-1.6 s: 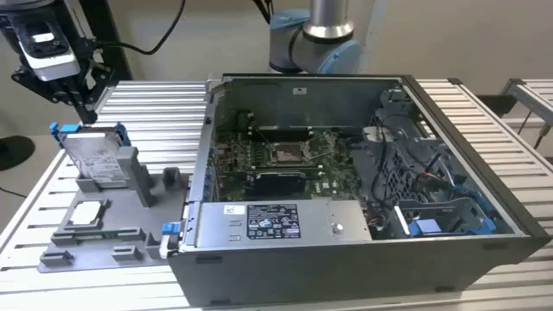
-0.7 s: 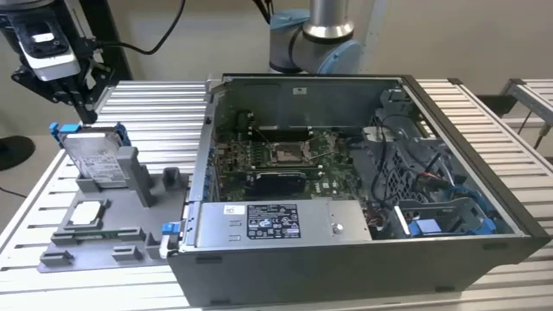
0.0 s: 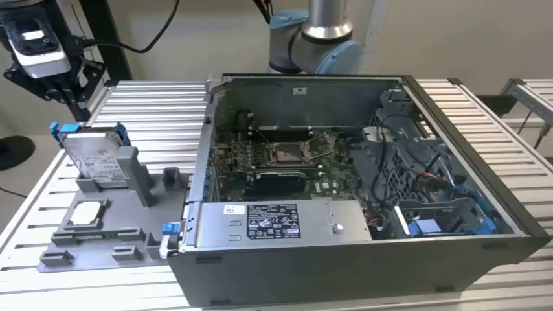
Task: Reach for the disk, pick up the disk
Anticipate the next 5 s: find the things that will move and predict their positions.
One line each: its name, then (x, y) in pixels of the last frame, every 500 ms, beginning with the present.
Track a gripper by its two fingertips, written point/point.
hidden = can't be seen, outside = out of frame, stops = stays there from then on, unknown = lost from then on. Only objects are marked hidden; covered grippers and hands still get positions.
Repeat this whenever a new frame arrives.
gripper: (87, 119)/(87, 119) (79, 119)/(79, 119) (73, 119)/(73, 119) (68, 119)/(68, 119) stops

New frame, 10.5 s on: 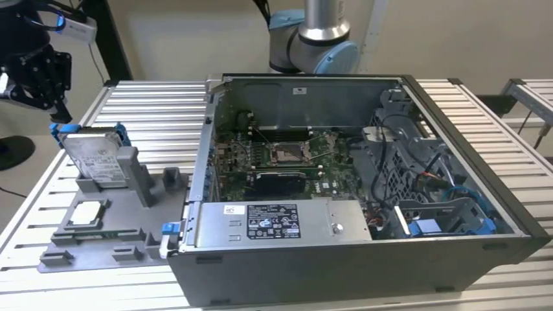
gripper: (66, 122)/(66, 122) (68, 122)/(68, 122) (78, 100)/(48, 134) (78, 100)/(48, 134) (78, 100)/(48, 134) (78, 100)/(49, 134) (81, 103)/(52, 137) (83, 106)/(56, 140) (85, 110)/(60, 144) (86, 114)/(64, 149) (88, 118)/(67, 152)

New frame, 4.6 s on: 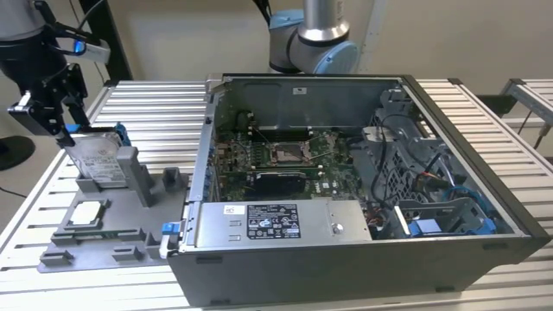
gripper: (87, 115)/(64, 149) (88, 119)/(68, 153) (90, 123)/(71, 157) (91, 127)/(73, 161) (92, 130)/(75, 164) (94, 133)/(78, 168) stops

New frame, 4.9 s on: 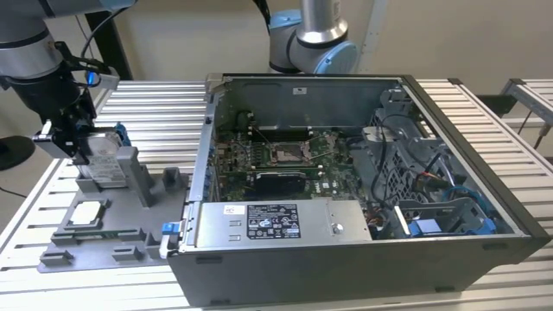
gripper: (96, 133)/(81, 168) (96, 133)/(81, 168) (92, 154)/(92, 154) stops

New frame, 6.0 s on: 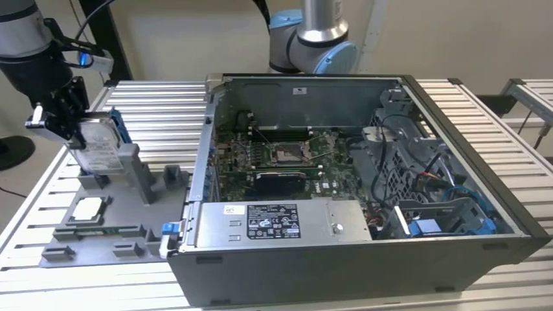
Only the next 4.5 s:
hard disk in blue caddy: (95, 142) (94, 140) (93, 138) (92, 136) (91, 132) (89, 128) (87, 123) (85, 119) (83, 114) (81, 108)
gripper: (85, 143)/(85, 143) (84, 140)/(84, 140) (83, 139)/(83, 139) (82, 137)/(82, 137) (80, 133)/(80, 133) (77, 129)/(77, 129) (74, 124)/(74, 124) (71, 119)/(71, 119) (68, 114)/(68, 114) (65, 108)/(65, 108)

